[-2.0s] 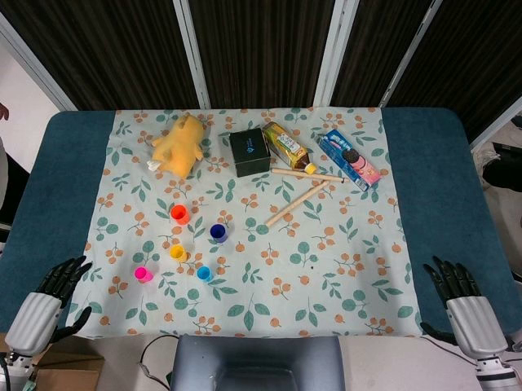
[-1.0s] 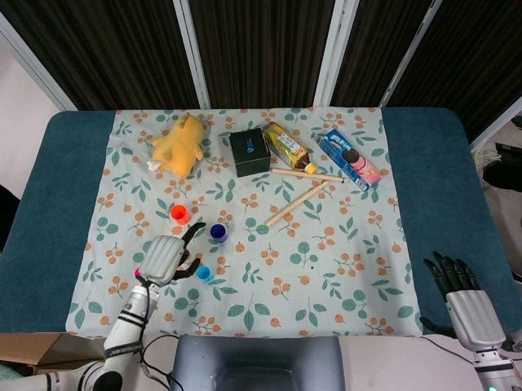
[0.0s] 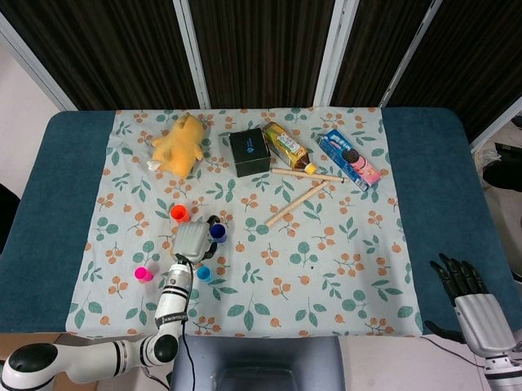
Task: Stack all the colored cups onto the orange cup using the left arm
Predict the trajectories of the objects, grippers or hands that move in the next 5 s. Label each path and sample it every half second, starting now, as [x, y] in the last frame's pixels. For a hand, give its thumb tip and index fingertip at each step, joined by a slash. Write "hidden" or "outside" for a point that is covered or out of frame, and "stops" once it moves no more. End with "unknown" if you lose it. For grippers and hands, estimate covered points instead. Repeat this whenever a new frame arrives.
dark blue cup: [219, 233] [218, 232] [206, 214] [184, 208] [179, 211] stops
yellow cup: [178, 253] [178, 253] [178, 253] [178, 253] [178, 253] [178, 253] [178, 253] [177, 254] [175, 249] [174, 225] [172, 204]
left robot hand: [215, 243]/[219, 220] [216, 240]/[219, 221] [205, 222]/[206, 204] [184, 215]/[185, 199] [178, 218]/[179, 202] [188, 240]/[191, 204] [182, 261]/[190, 230] [178, 264]/[183, 244] [176, 257]/[180, 241] [175, 233]/[178, 217] [173, 213]/[174, 194]

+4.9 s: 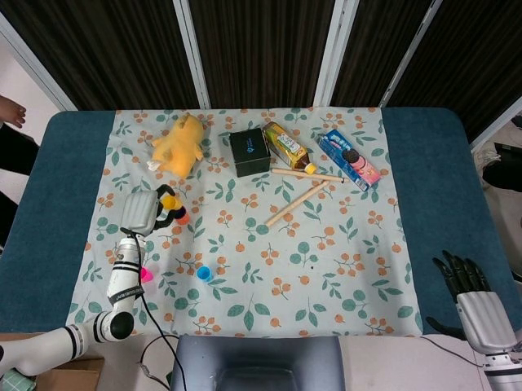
yellow cup: [171, 203] [176, 209] stops
light blue cup: [205, 274] [205, 274] [205, 274] [205, 274] [205, 274] [205, 274] [203, 276] [190, 231] [179, 202] [177, 204] [176, 211]
left robot hand: [173, 212]/[174, 195] [175, 219]/[175, 191] [183, 246]/[187, 208] [188, 302]/[201, 261] [200, 288]/[209, 252] [201, 286]/[207, 265] [201, 283]/[206, 268] [189, 239]/[191, 223] [178, 211]/[179, 195] [178, 211]/[178, 195] [175, 219]/[176, 204]
right robot hand: [427, 318]/[433, 258] [427, 318]/[434, 258] [424, 318]/[430, 259] [420, 321]/[423, 262] [422, 320]/[427, 261] [423, 320]/[427, 261] [423, 320]/[428, 261] stops

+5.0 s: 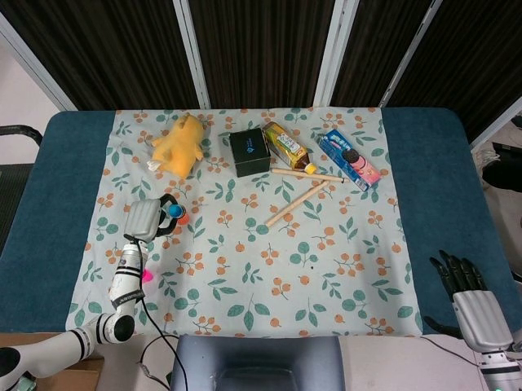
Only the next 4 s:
pink cup: [144, 275] [144, 275] [144, 275] [144, 275] [143, 275] [149, 243] [167, 206] [172, 208] [174, 213]
left robot hand: [175, 219]/[176, 204] [175, 230]/[174, 191] [145, 277]/[147, 235] [143, 285]/[147, 254] [144, 283]/[147, 265] [152, 249]/[153, 235] [169, 213]/[170, 199] [174, 214]/[175, 200] [176, 221]/[176, 207]

